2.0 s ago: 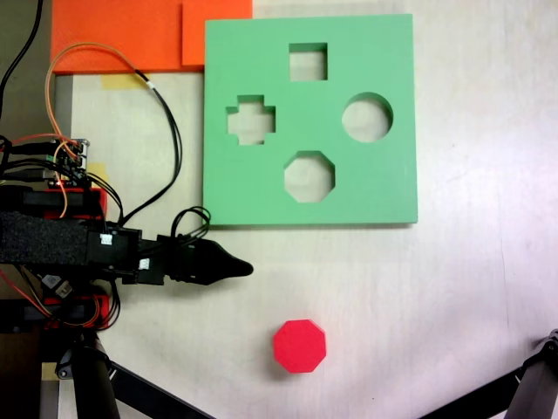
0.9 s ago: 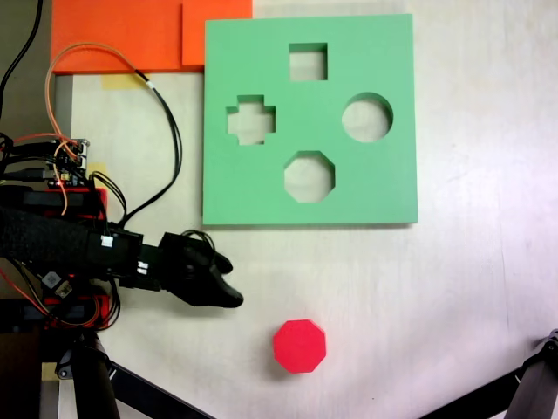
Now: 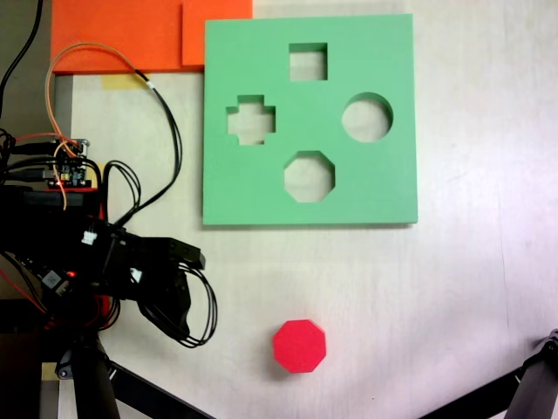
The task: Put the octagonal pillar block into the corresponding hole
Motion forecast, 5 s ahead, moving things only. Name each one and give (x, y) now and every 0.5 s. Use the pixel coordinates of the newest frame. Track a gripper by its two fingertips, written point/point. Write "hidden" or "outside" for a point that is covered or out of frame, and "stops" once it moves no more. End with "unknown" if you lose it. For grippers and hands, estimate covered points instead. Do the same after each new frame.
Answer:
black robot gripper: (181, 274)/(185, 339) (231, 303)/(232, 388) (265, 317)/(267, 407) (282, 319)/(284, 408) (287, 316)/(290, 405) (289, 315)/(291, 404) (282, 312)/(286, 400) (272, 308)/(275, 394) (269, 307)/(272, 393) (277, 309)/(280, 395) (284, 312)/(287, 397)

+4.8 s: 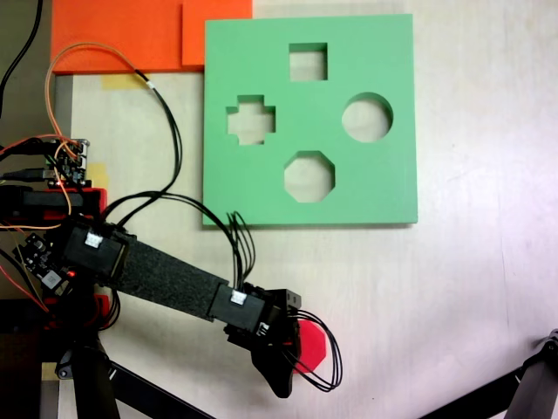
red octagonal block: (299, 346) (299, 346) (299, 346) (307, 348) (309, 349) (288, 351) (273, 349) (269, 340) (293, 278) (317, 215) (315, 192)
black robot gripper: (281, 311)/(283, 396) (289, 313)/(292, 399) (291, 313)/(295, 399) (301, 316)/(303, 386) (302, 316)/(304, 379) (283, 316)/(287, 378) (270, 311)/(274, 374) (267, 302)/(271, 367) (289, 238)/(297, 303) (311, 174)/(323, 240) (308, 153)/(321, 218)

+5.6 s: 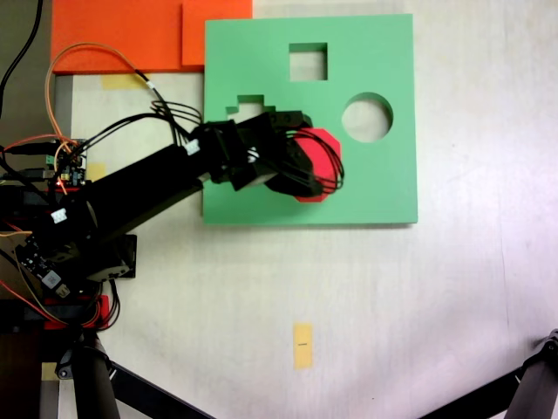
red octagonal block: (313, 165) (316, 164) (316, 162) (317, 157) (317, 151) (314, 149) (311, 150) (307, 155) (303, 162) (299, 168) (303, 169)
black robot gripper: (304, 129)/(317, 192) (308, 127)/(322, 190) (309, 127)/(323, 187) (310, 124)/(324, 183) (310, 118)/(324, 177) (306, 118)/(319, 176) (301, 118)/(313, 177) (294, 123)/(305, 182) (286, 130)/(296, 189) (279, 136)/(288, 196) (289, 136)/(299, 196)

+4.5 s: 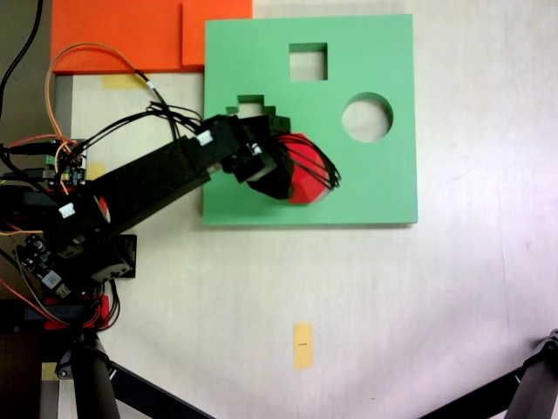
red octagonal block: (299, 168) (303, 169) (308, 169) (310, 169) (312, 169) (314, 170) (314, 170) (314, 171) (310, 178) (307, 184) (316, 182)
black robot gripper: (279, 136)/(288, 196) (289, 136)/(299, 196) (298, 136)/(310, 196) (304, 135)/(318, 194) (307, 134)/(322, 194) (310, 135)/(325, 194) (310, 135)/(326, 195) (310, 136)/(326, 196) (307, 143)/(322, 203) (305, 149)/(318, 209) (312, 146)/(326, 207)

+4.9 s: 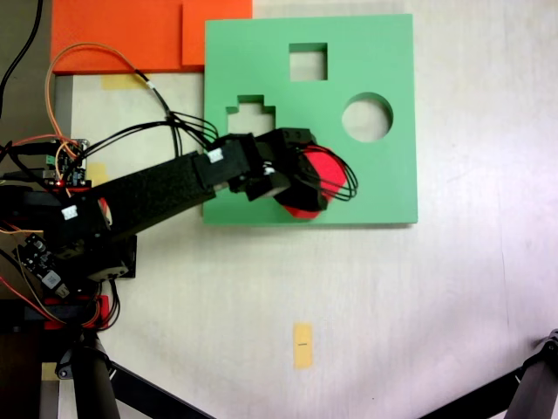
red octagonal block: (313, 182) (326, 182) (327, 177) (327, 171) (327, 162) (327, 156) (324, 156) (319, 158) (313, 161) (310, 164) (308, 165)
black robot gripper: (310, 148)/(323, 208) (323, 142)/(338, 204) (324, 137)/(340, 198) (324, 132)/(341, 191) (323, 122)/(343, 182) (321, 116)/(343, 175) (314, 117)/(335, 175) (306, 120)/(327, 179) (300, 124)/(320, 183) (296, 127)/(316, 186) (293, 128)/(314, 187)

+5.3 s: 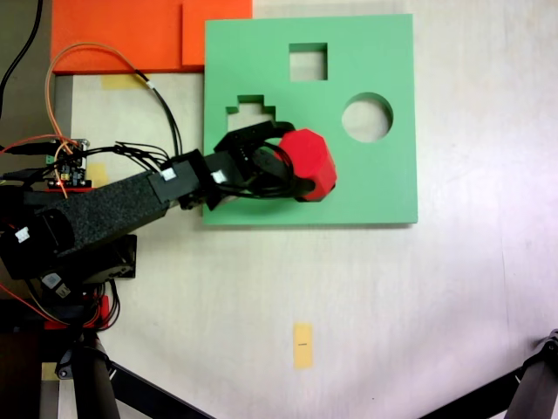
black robot gripper: (292, 127)/(313, 186) (289, 129)/(308, 189) (291, 134)/(306, 194) (293, 138)/(303, 200) (300, 139)/(307, 202) (310, 138)/(315, 201) (312, 138)/(317, 205) (311, 131)/(314, 210) (279, 166)/(290, 231) (261, 243)/(265, 256) (254, 249)/(256, 249)

